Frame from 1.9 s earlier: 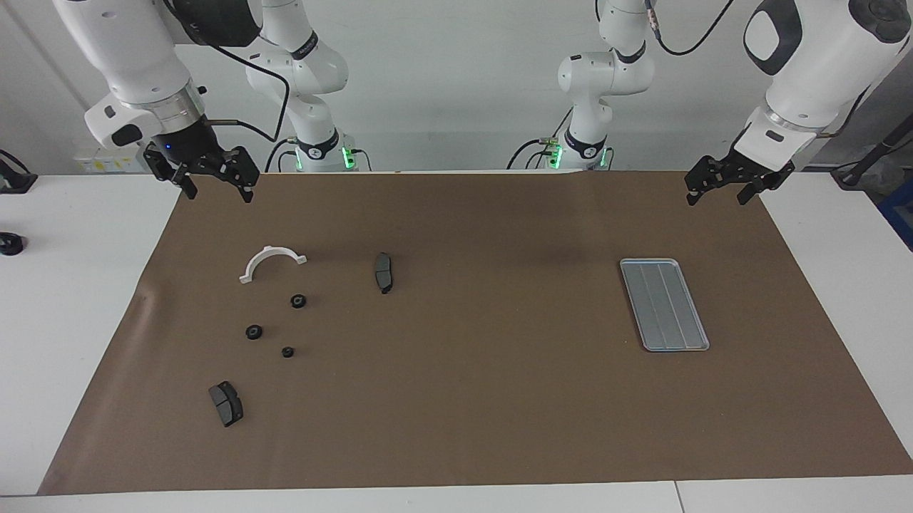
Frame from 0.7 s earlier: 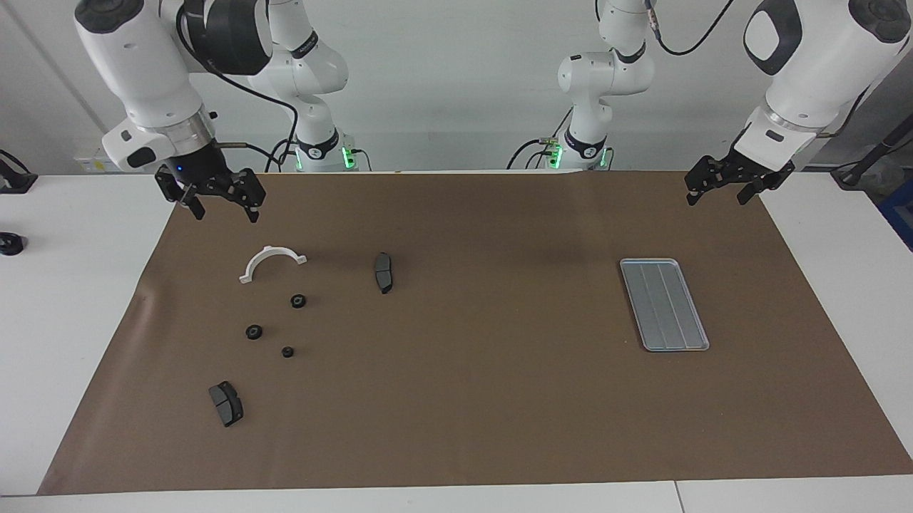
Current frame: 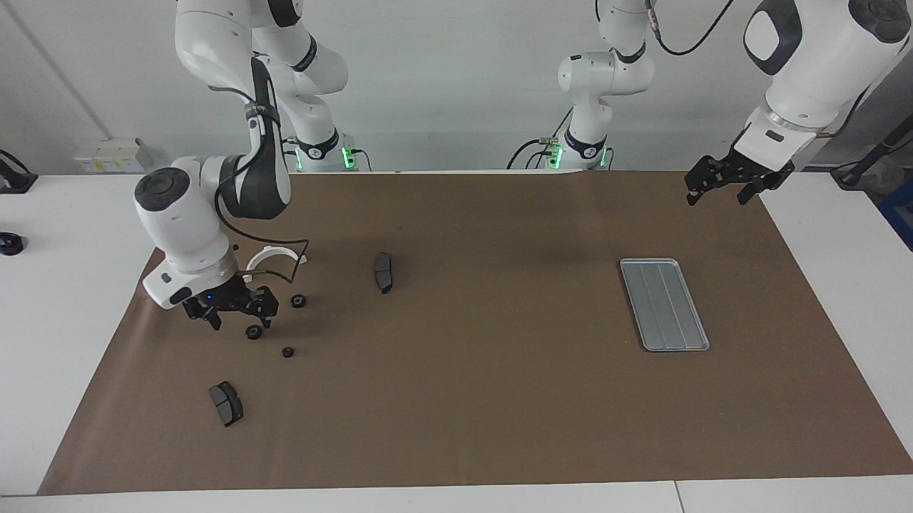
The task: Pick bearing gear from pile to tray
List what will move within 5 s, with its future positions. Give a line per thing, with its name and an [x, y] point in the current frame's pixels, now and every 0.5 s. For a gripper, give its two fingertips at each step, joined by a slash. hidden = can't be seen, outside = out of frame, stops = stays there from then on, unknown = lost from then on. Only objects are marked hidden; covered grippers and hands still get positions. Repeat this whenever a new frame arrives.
black bearing gear: [254, 332] [254, 332] [254, 332] [254, 332] [254, 332] [277, 313] [341, 302] [469, 305] [501, 310] stops
robot's left gripper: [694, 201]/[741, 199] [694, 201]/[741, 199] [694, 201]/[741, 199] [694, 201]/[741, 199] [694, 198]/[742, 198] [692, 196]/[741, 196] [694, 196]/[743, 196] [694, 196]/[743, 196] [695, 195]/[744, 195] [666, 206]/[715, 209] [595, 262]/[641, 267]
robot's right gripper: [229, 339]/[273, 334] [229, 337]/[270, 328] [236, 339]/[267, 332] [242, 338]/[269, 332] [251, 337]/[266, 334] [262, 317]/[278, 316] [394, 302]/[409, 302] [487, 307]/[501, 307] [487, 309]/[508, 310] [424, 308]/[465, 311] [310, 311]/[354, 307]

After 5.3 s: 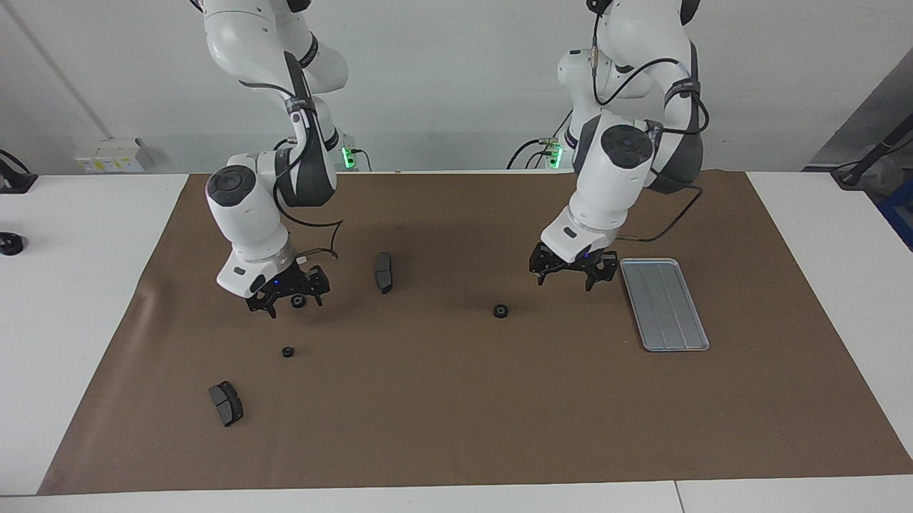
black bearing gear: [501, 311] [501, 311] [501, 311] [501, 311] [500, 311] [502, 311] [565, 299] [631, 292] [651, 284] [655, 277] [653, 276]
black bearing gear: [298, 301] [298, 301] [298, 301] [298, 301] [294, 301] [287, 298] [351, 295] [426, 296] [475, 301] [500, 306] [499, 308]
robot's left gripper: [545, 282]/[589, 287] [501, 302]/[542, 307] [490, 313]/[528, 319] [483, 309]/[520, 313] [487, 310]/[514, 313] [495, 311]/[509, 313] [557, 293]/[572, 293] [649, 289]/[664, 289] [654, 281]/[668, 280] [651, 275]/[665, 274] [654, 274]/[691, 271]
robot's right gripper: [278, 316]/[320, 305] [283, 310]/[320, 296] [280, 308]/[310, 297] [285, 306]/[307, 298] [290, 305]/[304, 301] [277, 299]/[293, 295] [348, 295]/[364, 293] [453, 300]/[468, 299] [496, 302]/[509, 301] [479, 305]/[513, 304] [366, 304]/[409, 309]

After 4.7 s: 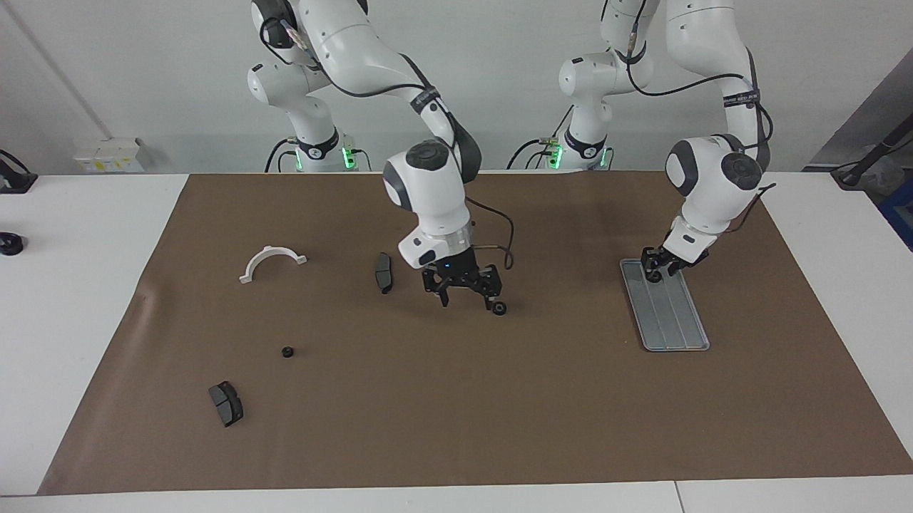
black bearing gear: [499, 308] [499, 308] [499, 308] [499, 308] [499, 308] [499, 308] [503, 309] [565, 299] [631, 296] [657, 299] [655, 307]
small black bearing gear: [288, 352] [288, 352] [288, 352] [288, 352] [288, 352] [288, 352] [288, 352] [288, 352] [293, 347] [431, 308] [493, 312]
robot's left gripper: [651, 274]/[669, 273] [651, 274]/[691, 273] [580, 275]/[623, 282] [521, 285]/[561, 296] [480, 296]/[516, 308] [478, 300]/[513, 312] [495, 310]/[509, 314] [550, 300]/[566, 303] [649, 297]/[664, 298] [655, 301]/[670, 301] [644, 303]/[673, 303]
robot's right gripper: [452, 305]/[491, 308] [310, 318]/[355, 318] [261, 338]/[305, 330] [264, 356]/[306, 347] [274, 354]/[306, 346] [280, 355]/[301, 350] [280, 359]/[301, 353] [286, 358]/[296, 355] [301, 344]/[311, 342] [427, 312]/[438, 312] [494, 314]/[504, 313]

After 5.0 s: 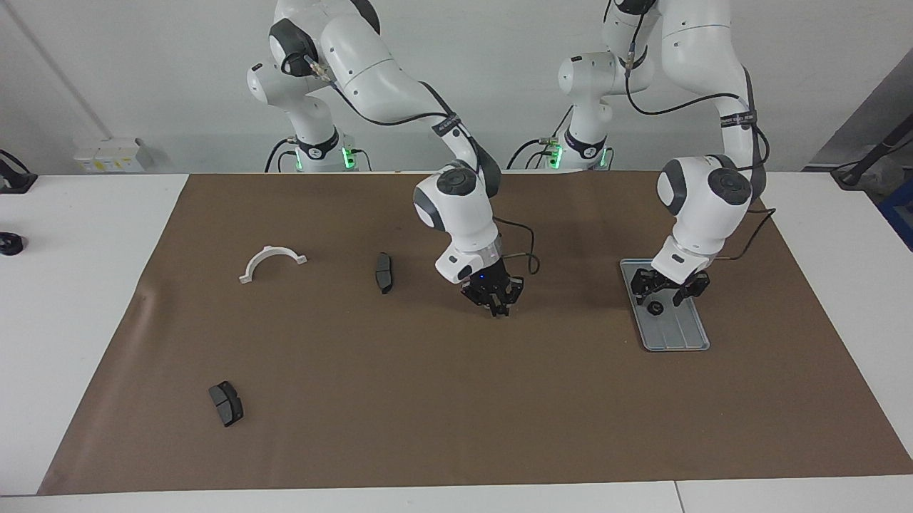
robot's left gripper: [643, 302]/[675, 303] [651, 284]/[693, 286] [661, 240]/[708, 243] [659, 209]/[708, 212] [659, 202]/[707, 206] [641, 198]/[690, 204] [650, 198]/[699, 204] [615, 227]/[662, 237] [534, 270]/[576, 283] [491, 301]/[530, 314] [479, 301]/[516, 314]
robot's right gripper: [495, 314]/[504, 314] [467, 319]/[503, 319] [338, 331]/[381, 333] [249, 317]/[293, 320] [214, 259]/[261, 263] [196, 208]/[247, 210] [196, 208]/[245, 210] [195, 208]/[247, 210] [195, 203]/[246, 206] [189, 183]/[240, 187] [190, 184]/[241, 188]

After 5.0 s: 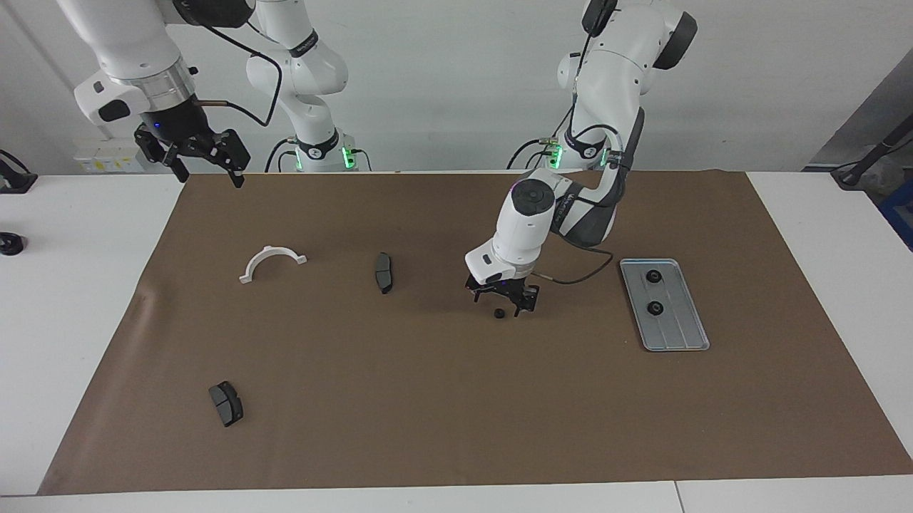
small black bearing gear: [499, 313] [500, 313] [501, 313] [515, 308] [565, 289] [627, 292] [675, 294] [676, 305] [672, 313] stops
robot's left gripper: [479, 301]/[516, 314] [482, 302]/[517, 315] [497, 311]/[506, 315] [508, 306]/[518, 309] [562, 288]/[572, 289] [635, 291]/[646, 292] [675, 294]/[686, 294] [674, 305]/[684, 305] [663, 310]/[689, 311] [665, 278]/[707, 279] [678, 230]/[722, 230]

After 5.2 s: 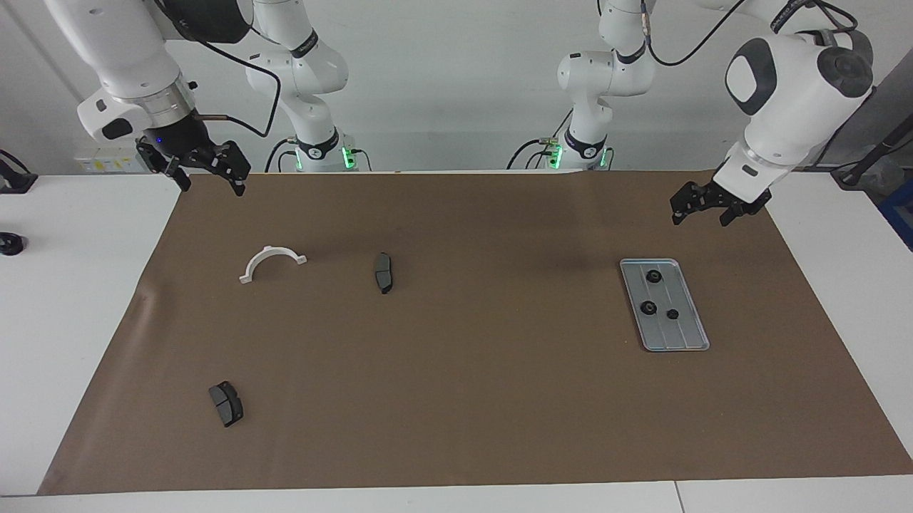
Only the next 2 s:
robot's left gripper: [680, 208]/[724, 208] [692, 186]/[738, 186] stops

